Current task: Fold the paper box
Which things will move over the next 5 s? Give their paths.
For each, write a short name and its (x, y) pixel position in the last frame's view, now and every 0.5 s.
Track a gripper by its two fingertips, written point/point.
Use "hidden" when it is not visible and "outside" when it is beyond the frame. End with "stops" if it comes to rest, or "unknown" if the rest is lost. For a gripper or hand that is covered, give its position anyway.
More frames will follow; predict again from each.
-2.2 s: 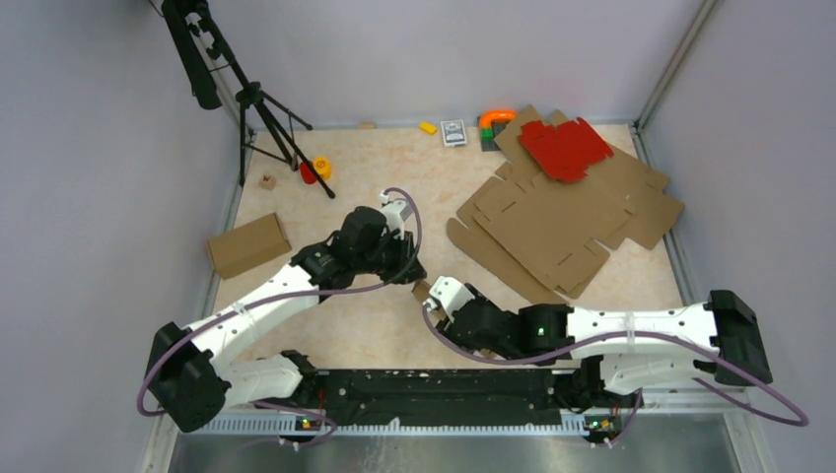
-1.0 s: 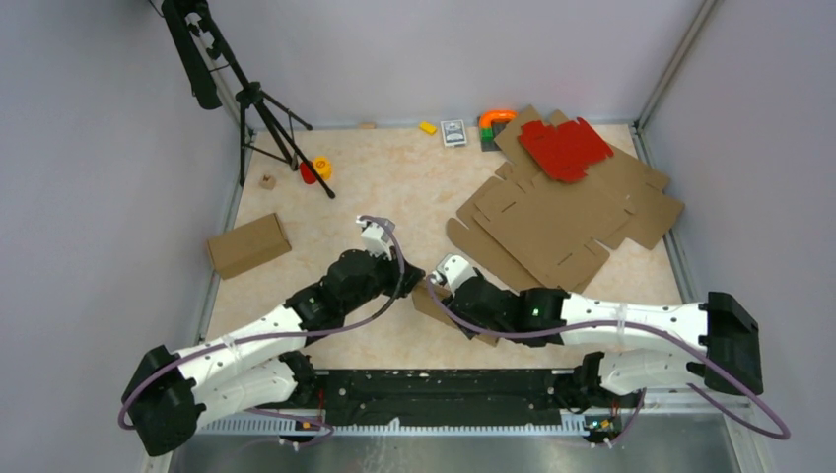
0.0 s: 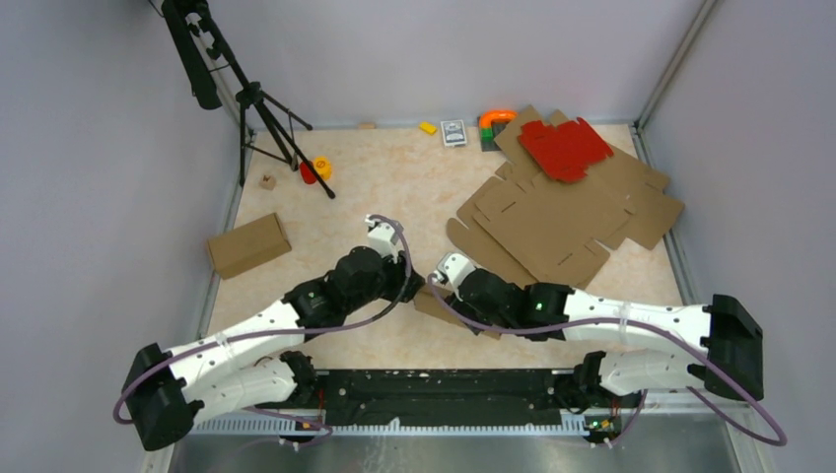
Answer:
robot's left gripper: (409, 276)/(423, 280) (391, 251)/(412, 264) (418, 260)/(420, 289) (429, 292)/(424, 318) (433, 308)/(431, 318) (433, 298)/(433, 310) (426, 294)/(429, 305) (430, 292)/(433, 303) stops
robot's right gripper: (463, 311)/(474, 296) (462, 310)/(469, 300) (455, 317)/(461, 307) (453, 323)/(458, 312) (456, 328)/(460, 317) (458, 328)/(475, 296) (472, 285)/(503, 259) (484, 264)/(514, 254) (481, 275)/(503, 265) (486, 275)/(511, 266) (485, 274)/(516, 263)

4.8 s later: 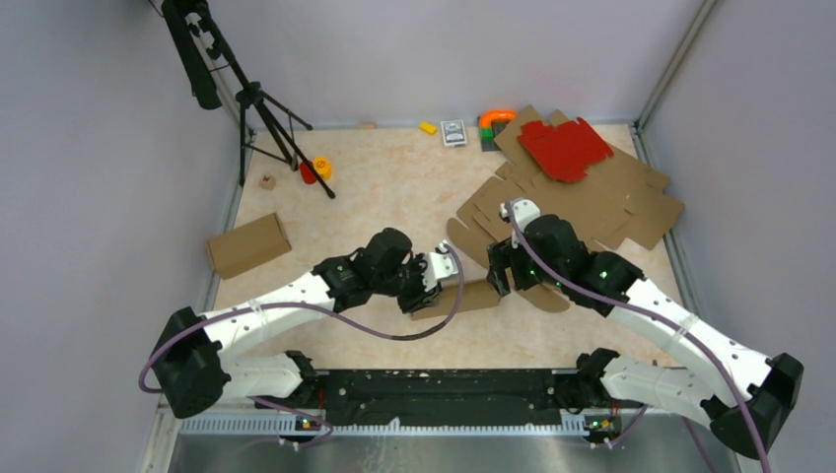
robot's left gripper: (434, 293)/(436, 304) (433, 293)/(436, 304) (435, 294)/(439, 304) (440, 292)/(444, 302) (440, 292)/(446, 304) (434, 302)/(440, 315) (432, 304)/(436, 314) (421, 309)/(424, 320) stops
robot's right gripper: (489, 276)/(516, 262) (481, 268)/(515, 268) (484, 275)/(508, 278) (481, 272)/(510, 279) (488, 271)/(508, 277) (486, 271)/(503, 277) (487, 266)/(519, 266) (495, 277)/(517, 263) (484, 290)/(496, 269) stops

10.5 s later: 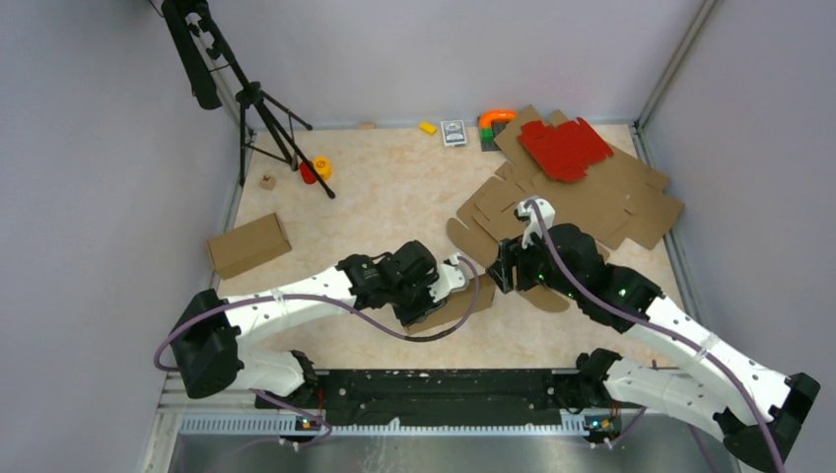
brown cardboard box: (449, 303) (449, 303) (449, 302) (450, 302) (451, 303) (451, 303) (450, 303) (450, 302) (451, 303) (451, 314) (447, 327)
robot's left gripper: (418, 308)/(422, 319) (418, 308)/(422, 319) (418, 307)/(423, 318) (418, 307)/(423, 318) (420, 308)/(424, 318) (419, 308)/(424, 318) (419, 308)/(424, 318) (419, 307)/(424, 318) (419, 308)/(424, 318) (418, 313)/(420, 325) (414, 322)/(414, 334)
robot's right gripper: (488, 269)/(508, 259) (490, 266)/(497, 264) (501, 279)/(504, 279) (489, 263)/(492, 263) (494, 274)/(496, 274) (494, 276)/(494, 276) (495, 264)/(495, 264) (494, 274)/(494, 274) (494, 274)/(494, 274) (491, 278)/(501, 270) (471, 325)/(476, 299)

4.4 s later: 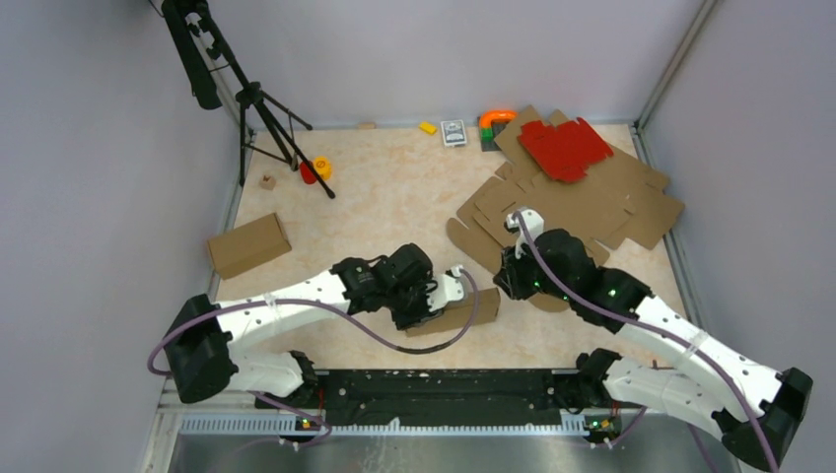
brown cardboard box: (452, 312) (447, 327) (443, 327) (438, 325) (436, 323) stops
robot's left gripper: (419, 312)/(422, 324) (415, 320)/(414, 332) (415, 322)/(414, 334) (408, 319)/(408, 331) (400, 307)/(402, 334) (395, 291)/(403, 323) (388, 280)/(388, 280) (387, 305)/(387, 305) (389, 297)/(389, 297) (391, 300)/(391, 300) (382, 292)/(382, 292)
robot's right gripper: (494, 278)/(501, 274) (473, 321)/(480, 295) (461, 340)/(461, 317) (445, 331)/(446, 314) (441, 324)/(442, 311) stops

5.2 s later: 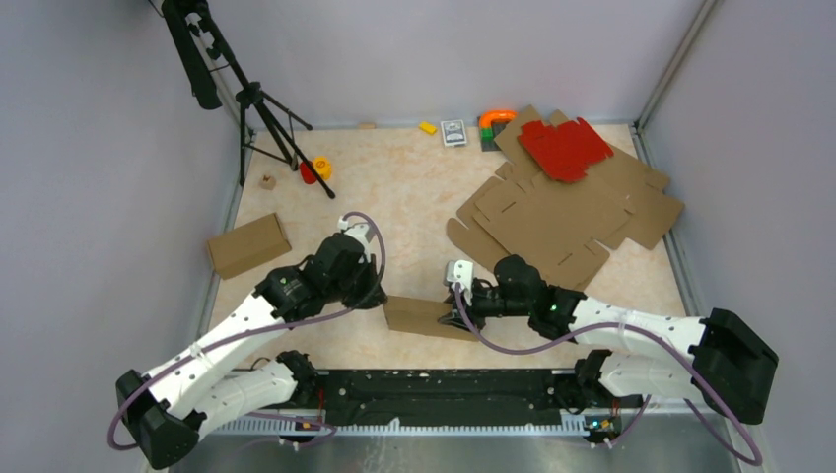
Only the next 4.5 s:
brown cardboard box: (432, 319) (433, 318) (434, 317) (434, 314) (434, 297) (434, 278) (433, 260) (418, 251) (344, 245) (270, 238)
robot's left gripper: (386, 299)/(386, 299) (385, 298)/(386, 298) (376, 301)/(391, 302) (384, 301)/(392, 301) (351, 281)/(384, 277) (373, 291)/(392, 266) (381, 274)/(379, 237) (390, 261)/(389, 247) (372, 251)/(371, 239) (262, 253)/(261, 243)
robot's right gripper: (439, 319)/(440, 307) (439, 319)/(441, 307) (440, 317)/(442, 306) (441, 316)/(443, 304) (443, 304)/(445, 292) (444, 285)/(445, 272) (443, 274)/(443, 263) (438, 268)/(438, 255) (443, 270)/(454, 235) (467, 281)/(487, 240)

